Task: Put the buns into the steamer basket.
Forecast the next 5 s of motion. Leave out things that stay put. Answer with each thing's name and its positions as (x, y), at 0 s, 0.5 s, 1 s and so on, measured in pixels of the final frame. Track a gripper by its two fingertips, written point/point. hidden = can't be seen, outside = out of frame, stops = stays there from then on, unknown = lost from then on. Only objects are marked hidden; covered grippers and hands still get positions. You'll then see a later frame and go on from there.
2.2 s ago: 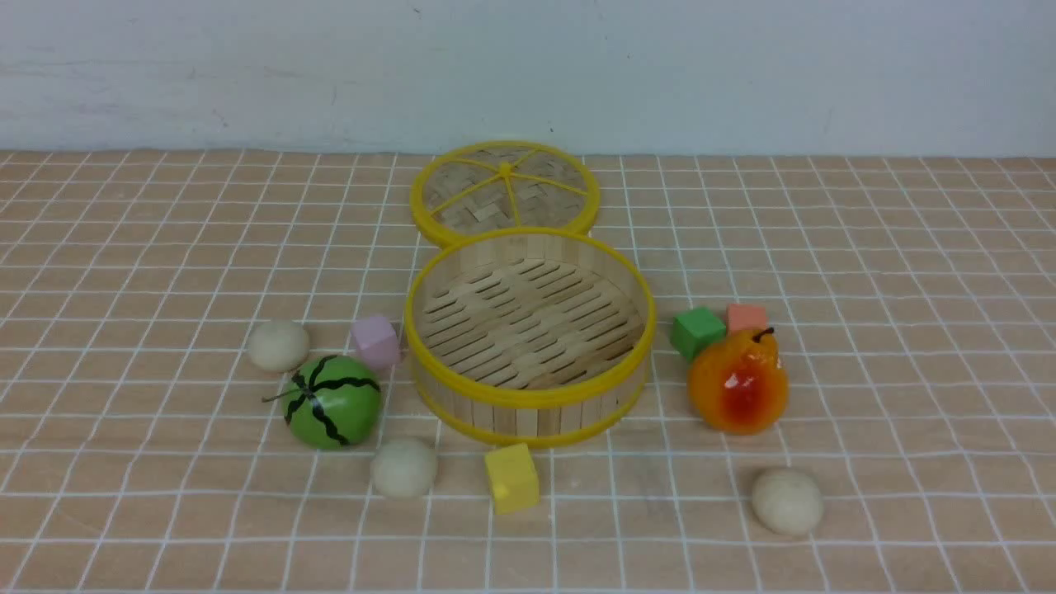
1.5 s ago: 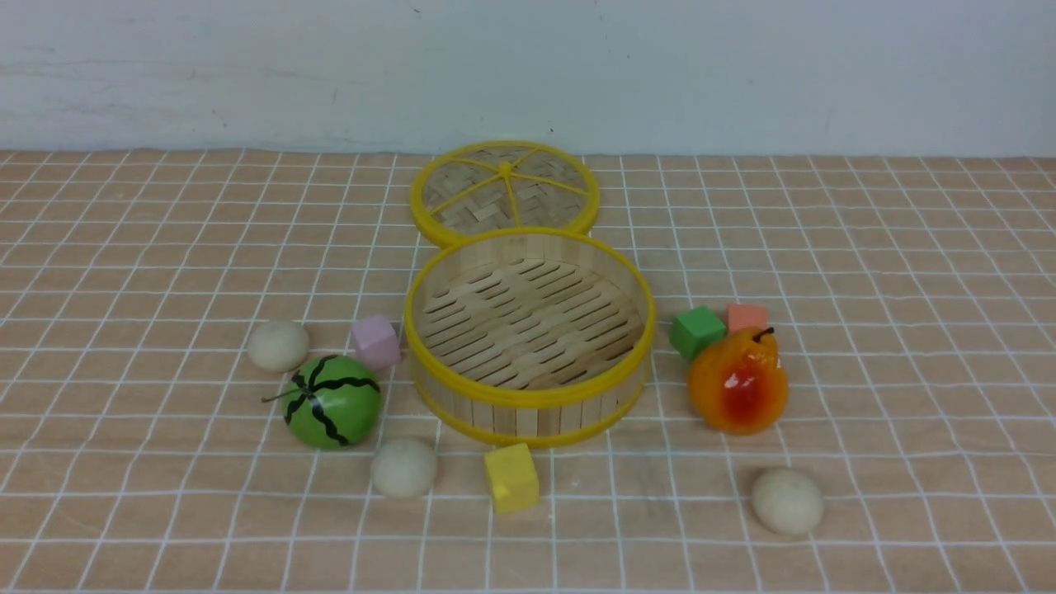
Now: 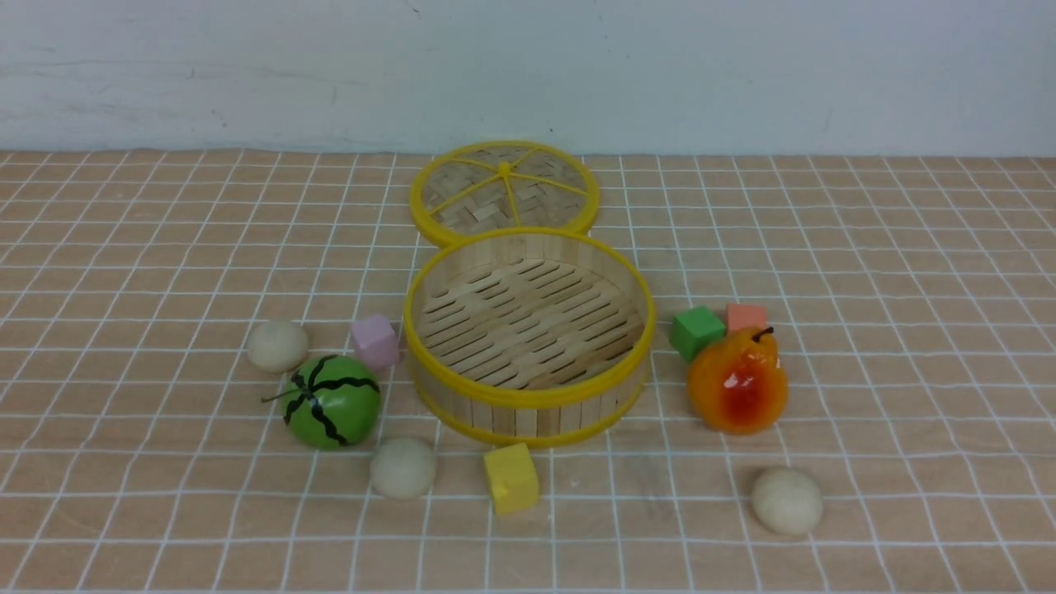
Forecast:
white bun: (277, 345) (277, 345) (277, 345) (277, 345) (274, 346) (274, 346) (371, 286) (497, 296) (509, 316) stops
robot's left gripper: outside (119, 334)/(144, 321) (246, 318)/(275, 312) (275, 300)/(302, 299) (281, 323)/(308, 324) (295, 329)/(295, 329) (425, 230)/(425, 230) (502, 290)/(511, 290) (438, 230)/(510, 232) (356, 351)/(429, 353) (407, 403)/(427, 403)

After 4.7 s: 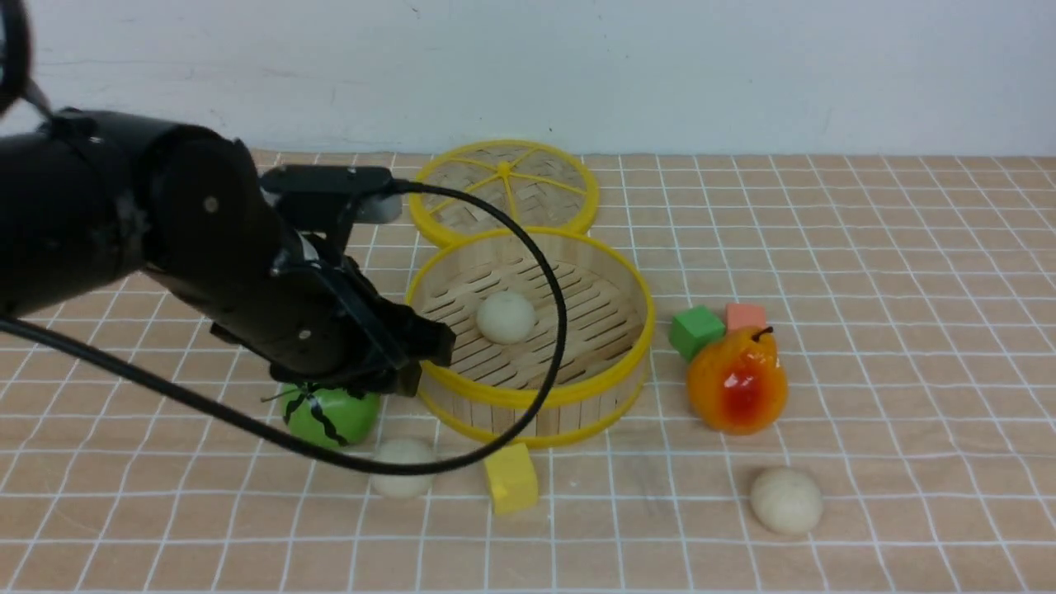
white bun: (403, 467) (403, 467) (402, 468) (402, 468) (404, 467) (404, 467) (406, 469) (498, 307) (556, 343) (564, 351) (564, 354)
robot's left gripper: (379, 369)/(431, 369) (411, 434)/(432, 435) (414, 438)/(443, 439) (422, 438)/(438, 439) (422, 414)/(424, 414) (411, 438)/(441, 441) (427, 456)/(429, 456) (507, 284)/(507, 284) (569, 316)/(571, 315) (556, 330)/(585, 326) (505, 234)/(547, 230)

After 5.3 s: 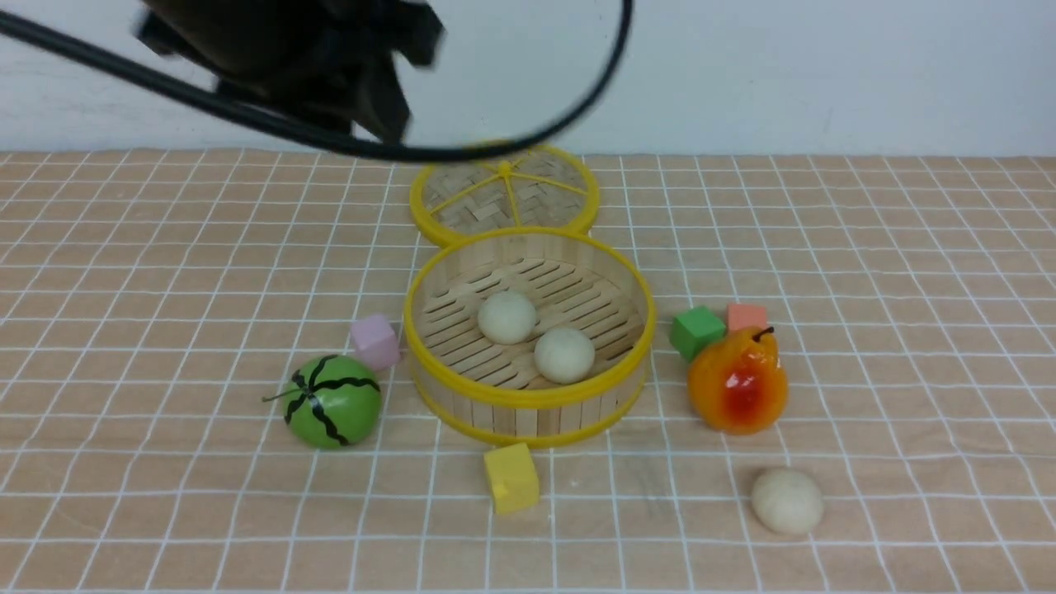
robot's left gripper: (375, 111)/(425, 109) (12, 171)/(40, 168) outside outside outside outside stops
robot's right gripper: outside outside outside outside outside outside outside outside outside outside (795, 450)/(827, 440)

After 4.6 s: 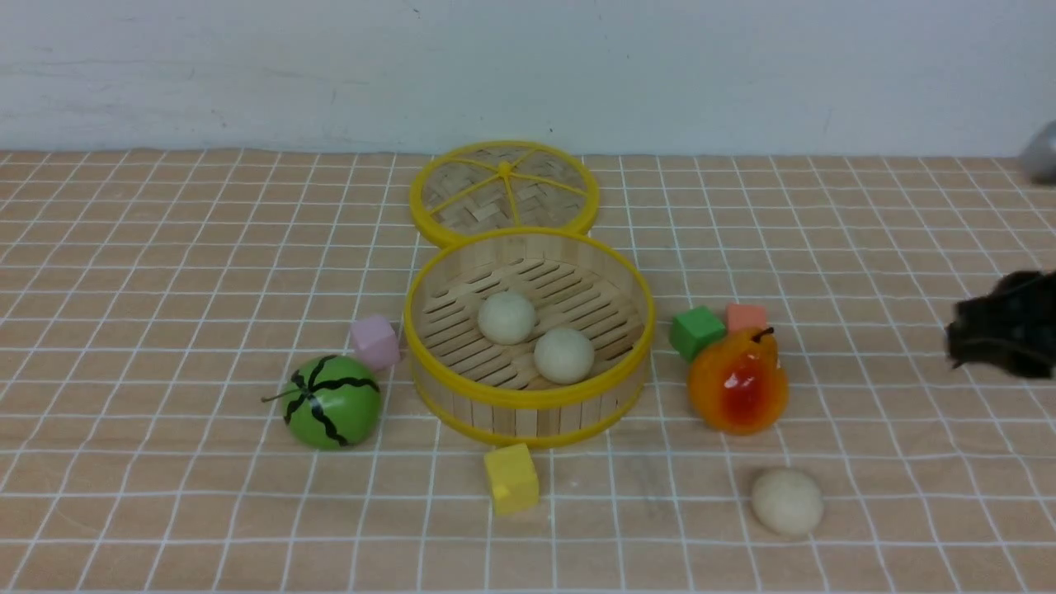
white bun: (787, 500) (787, 500) (787, 501) (773, 487) (695, 408) (618, 329) (601, 310) stops
robot's right gripper: (962, 329)/(1000, 329) (787, 459)/(818, 450) (774, 486)/(804, 477) (782, 486)/(784, 486) (645, 247)/(648, 247) (598, 311)/(610, 310) (657, 197)/(720, 185) (1052, 165)/outside (1039, 440)/(1039, 440) outside outside

